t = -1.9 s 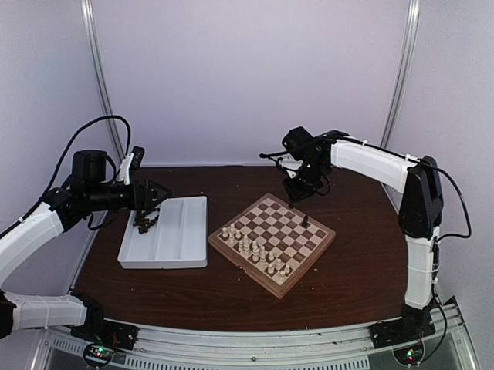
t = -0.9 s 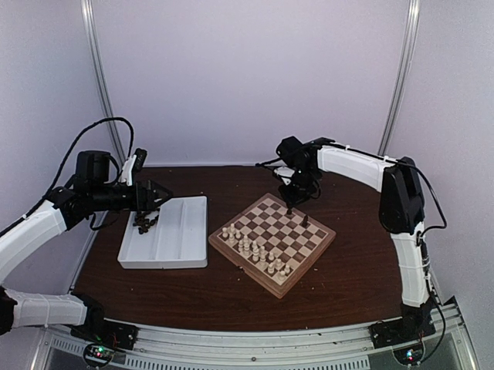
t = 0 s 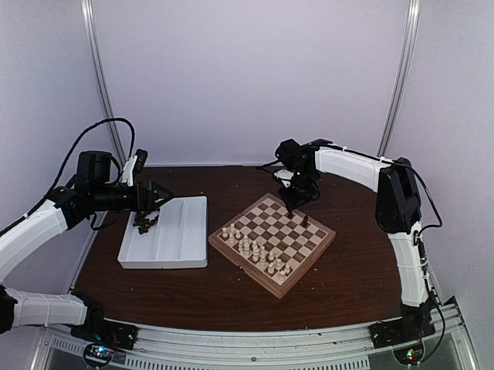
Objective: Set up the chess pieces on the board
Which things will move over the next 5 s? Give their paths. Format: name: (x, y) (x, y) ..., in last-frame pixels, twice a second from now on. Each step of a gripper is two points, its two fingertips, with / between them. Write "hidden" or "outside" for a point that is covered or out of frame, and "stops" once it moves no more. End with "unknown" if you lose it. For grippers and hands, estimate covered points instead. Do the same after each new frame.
robot's left gripper: (159, 196)/(173, 195) (158, 196)/(173, 195) (158, 196)/(173, 195) (158, 196)/(172, 195) (158, 196)/(173, 195) (158, 195)/(173, 194) (158, 195)/(173, 194) (158, 195)/(173, 194) (158, 195)/(173, 194) (149, 204)/(167, 202) (135, 215)/(150, 214)
robot's right gripper: (290, 209)/(296, 206) (287, 210)/(298, 204) (285, 209)/(299, 202) (287, 207)/(296, 203) (289, 206)/(295, 203) (289, 206)/(295, 204) (290, 206)/(294, 204) (290, 205)/(293, 204) (286, 207)/(299, 201) (295, 194)/(309, 188) (305, 198)/(319, 192)

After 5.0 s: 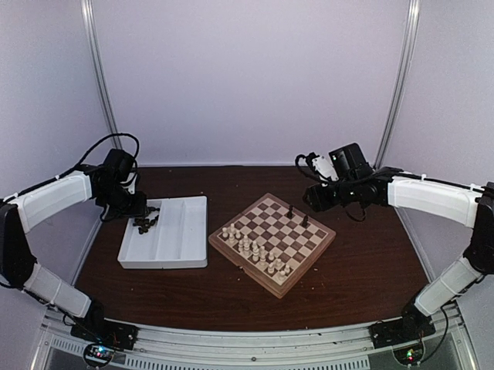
robot's left gripper: (132, 214)/(147, 214) (133, 213)/(146, 213) (138, 220)/(149, 220) (132, 210)/(142, 209) (135, 203)/(143, 202) (143, 211)/(151, 211) (148, 218)/(156, 218) (148, 218)/(156, 219) (151, 223)/(156, 224) (148, 227)/(152, 228) (153, 231)/(156, 230)

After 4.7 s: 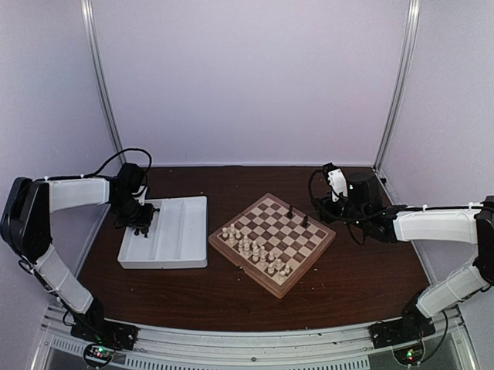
dark chess pawn: (146, 234) (151, 236) (157, 239) (162, 233) (165, 223) (162, 204) (159, 205) (157, 206) (157, 206) (158, 206) hidden
robot's left gripper: (145, 225)/(149, 225) (155, 231)/(158, 230) (156, 229)/(159, 229) (159, 232)/(162, 232) (163, 214)/(165, 211) (155, 195)/(156, 191) (153, 200)/(153, 196) (152, 202)/(152, 197) (153, 205)/(153, 201) (154, 206)/(154, 201) (150, 205)/(150, 201)
robot's right gripper: (313, 200)/(328, 195) (312, 200)/(327, 195) (312, 200)/(327, 195) (311, 201)/(326, 195) (260, 203)/(273, 193) (189, 217)/(202, 207) (167, 214)/(179, 205) (161, 213)/(172, 205) (160, 212)/(169, 206) (161, 210)/(164, 208) (171, 222)/(173, 220)

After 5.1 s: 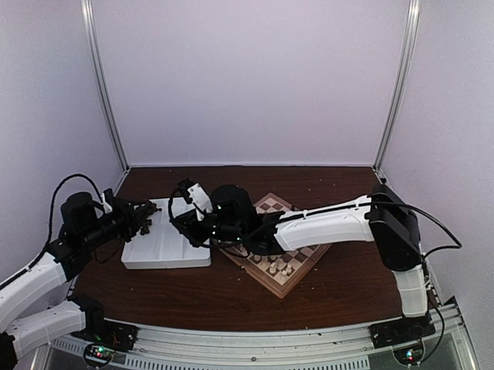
dark chess bishop: (148, 222) (148, 222) (148, 222) (148, 222) (148, 222) (148, 222) (148, 222) (148, 222) (148, 222) (158, 222) (169, 222)
robot's left gripper: (149, 206)/(149, 202) (140, 206)/(143, 203) (134, 217)/(139, 216) (133, 218)/(137, 217) (133, 217)/(137, 216) (133, 216)/(137, 215) (133, 216)/(137, 215) (135, 216)/(139, 215) (142, 218)/(147, 217) (159, 220)/(163, 220) (166, 221)/(169, 221)
robot's right gripper: (174, 222)/(176, 220) (225, 214)/(227, 212) (304, 224)/(307, 222) (317, 239)/(319, 238) (318, 241)/(320, 240) (320, 239)/(322, 237) (318, 239)/(324, 236) (316, 233)/(325, 228) (303, 222)/(312, 218) (279, 225)/(289, 222) (223, 226)/(232, 223)

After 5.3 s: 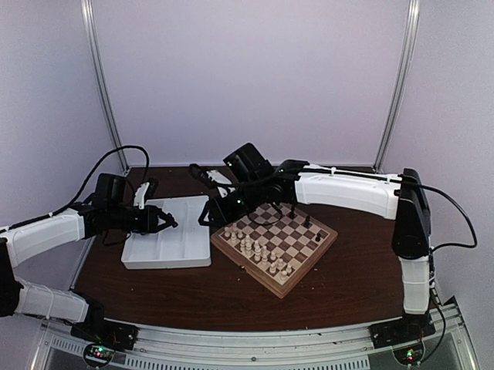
dark chess bishop: (173, 223) (176, 219) (178, 215) (180, 215) (180, 215) (177, 213) (175, 210) (178, 211) (181, 211) (192, 208) (221, 202)
robot's left gripper: (170, 222)/(173, 221) (174, 213)/(176, 212) (176, 214)/(178, 213) (177, 216)/(179, 214) (176, 216)/(179, 214) (167, 208)/(174, 204) (169, 213)/(176, 208) (173, 211)/(178, 207) (178, 210)/(179, 209) (184, 207)/(186, 207) (218, 195)/(220, 195)
robot's right gripper: (202, 222)/(211, 218) (188, 216)/(199, 207) (181, 228)/(190, 218) (180, 223)/(185, 217) (181, 222)/(184, 218) (185, 229)/(188, 226) (183, 223)/(186, 219) (180, 220)/(183, 217) (181, 223)/(185, 218) (192, 226)/(203, 213) (256, 195)/(272, 184)

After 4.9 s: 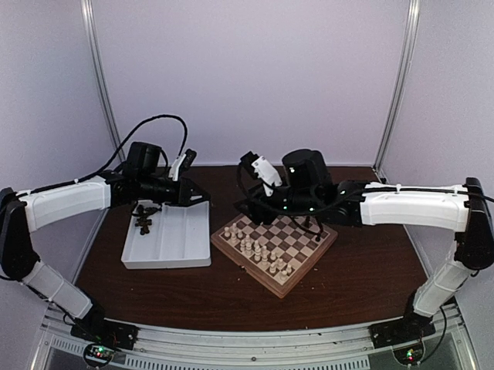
dark chess bishop: (211, 202) (249, 202) (265, 212) (271, 219) (276, 222) stops
robot's left gripper: (208, 198)/(209, 197) (248, 194)/(250, 194) (264, 209)/(266, 210) (272, 213)/(274, 214) (274, 218)/(279, 222) (267, 215)/(276, 222) (233, 185)/(245, 194) (173, 198)/(190, 206) (154, 210)/(173, 216) (156, 213)/(175, 220) (158, 214)/(177, 220)
robot's right gripper: (235, 205)/(249, 193) (296, 192)/(312, 187) (308, 187)/(323, 184) (314, 188)/(328, 185) (313, 189)/(328, 186) (313, 192)/(328, 190) (300, 189)/(314, 192) (286, 201)/(300, 201) (276, 212)/(288, 207) (274, 216)/(283, 212) (274, 219)/(281, 216)

